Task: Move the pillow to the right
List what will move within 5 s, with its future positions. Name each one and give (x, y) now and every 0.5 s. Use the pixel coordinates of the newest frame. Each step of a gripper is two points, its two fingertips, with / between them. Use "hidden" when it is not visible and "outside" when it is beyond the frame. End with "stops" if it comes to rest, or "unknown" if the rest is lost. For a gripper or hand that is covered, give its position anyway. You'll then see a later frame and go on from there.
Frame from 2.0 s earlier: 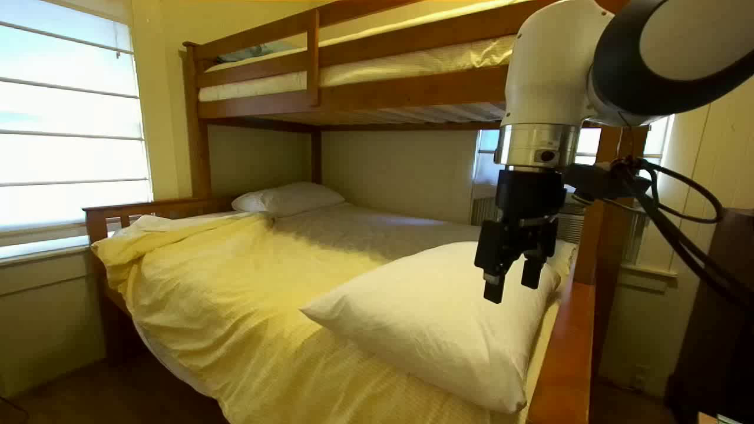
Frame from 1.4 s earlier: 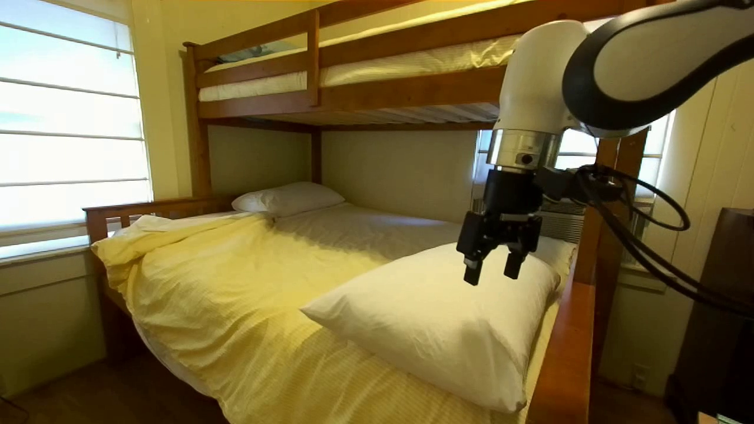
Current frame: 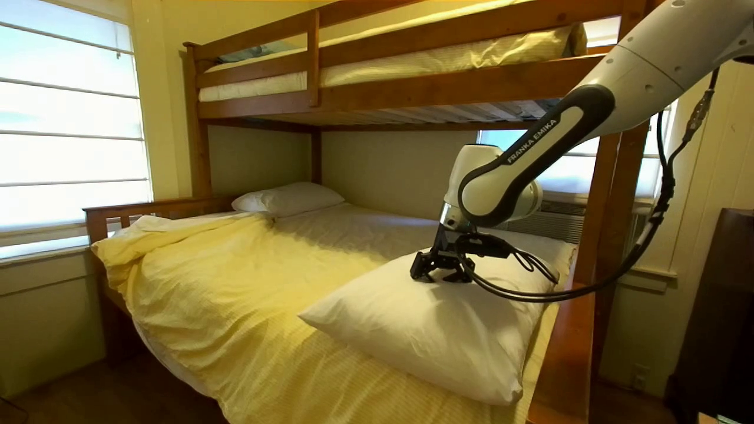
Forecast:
gripper: (441, 294)/(429, 293) (431, 290)/(431, 290) (428, 243)/(428, 243) (458, 243)/(446, 242) (477, 249)/(445, 246) (468, 266)/(438, 263) (456, 276)/(444, 275) (450, 275)/(450, 275) (445, 243)/(445, 243) (448, 205)/(448, 205) (452, 228)/(447, 228)

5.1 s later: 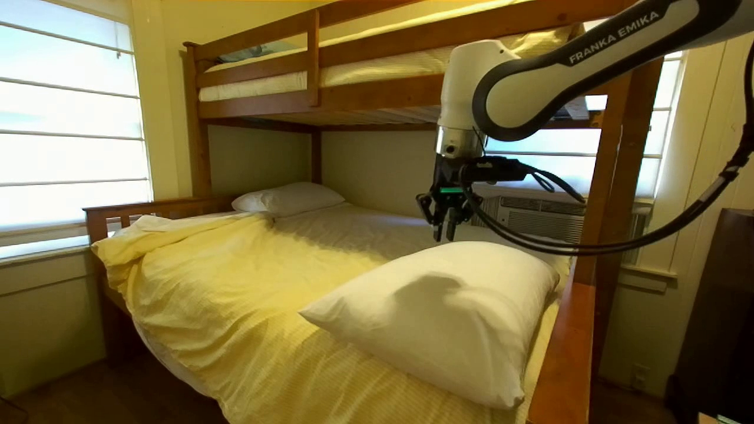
gripper: (448, 238)/(436, 239) (422, 261)/(394, 276) (418, 257)/(386, 275) (386, 247)/(357, 266) (363, 271)/(337, 297) (364, 275)/(340, 303) (354, 307)/(332, 341) (361, 316)/(340, 352) (377, 321)/(363, 361) (382, 321)/(376, 347) (381, 320)/(379, 329)

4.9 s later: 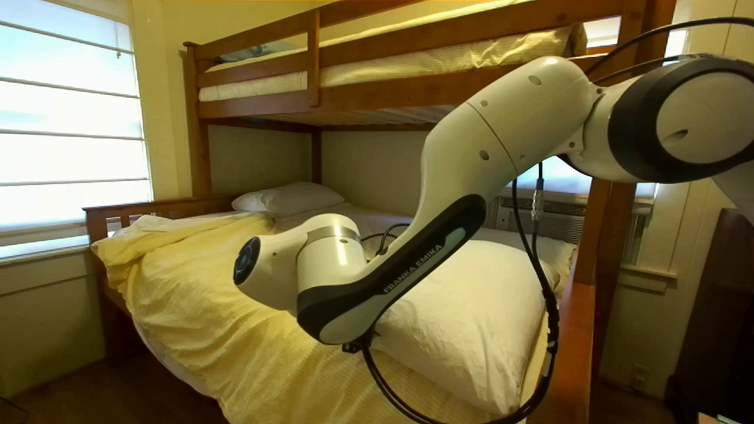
white pillow: (447, 320) (453, 289) (461, 269) (468, 250) (475, 233) (479, 224) (484, 216) (483, 216) (480, 223) (476, 230) (474, 233)
gripper: (381, 322)/(378, 332) (388, 269)/(386, 276) (406, 212)/(403, 218) (415, 213)/(412, 219) (450, 163)/(446, 167) (476, 130)/(471, 134) (467, 139)/(462, 143) (476, 131)/(471, 133) (475, 135)/(470, 137) (452, 163)/(448, 164) (452, 166)/(447, 166)

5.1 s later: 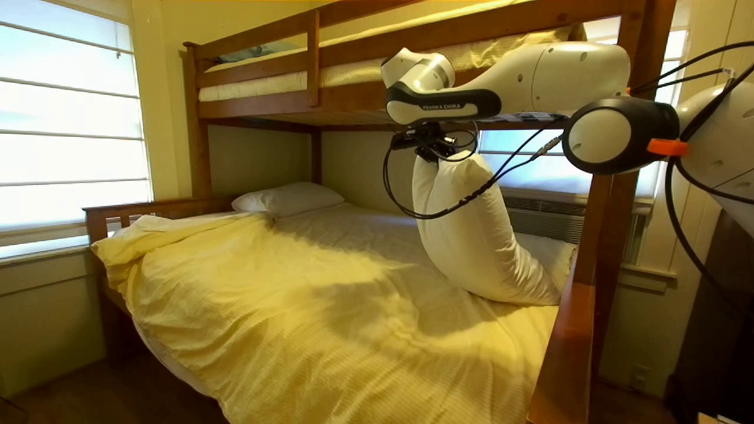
white pillow: (474, 233) (464, 248) (457, 259) (454, 261) (452, 263) (449, 265) (432, 273) stops
gripper: (449, 168)/(445, 168) (418, 197)/(414, 196) (408, 213)/(404, 211) (396, 220)/(393, 219) (387, 233)/(384, 231) (388, 224)/(377, 214) (385, 187)/(372, 169) (375, 185)/(360, 169) (371, 183)/(353, 167) (342, 209)/(322, 193) (322, 257)/(302, 250)

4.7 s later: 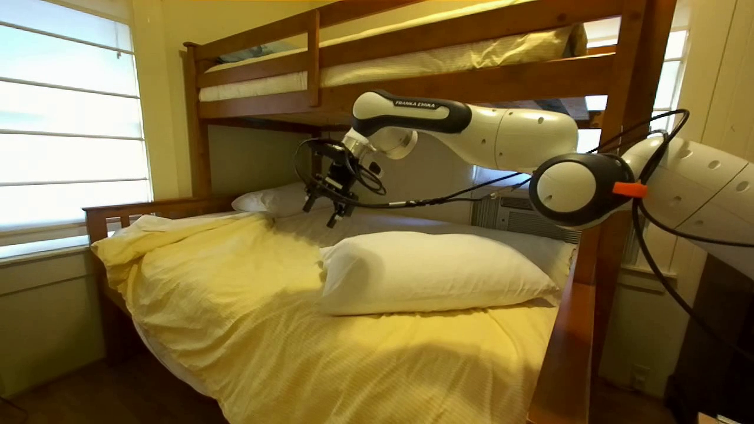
white pillow: (432, 273) (432, 273) (433, 273) (433, 272) (434, 271) (437, 265) (447, 255) (457, 246) (454, 247) (439, 260) (436, 261)
gripper: (329, 228)/(307, 214) (321, 268)/(305, 264) (328, 287)/(323, 286) (334, 307)/(334, 307) (352, 325)/(351, 325) (366, 299)/(366, 299) (384, 269)/(384, 269) (403, 241)/(403, 241) (406, 232)/(406, 232) (365, 245)/(360, 241) (365, 240)/(343, 235)

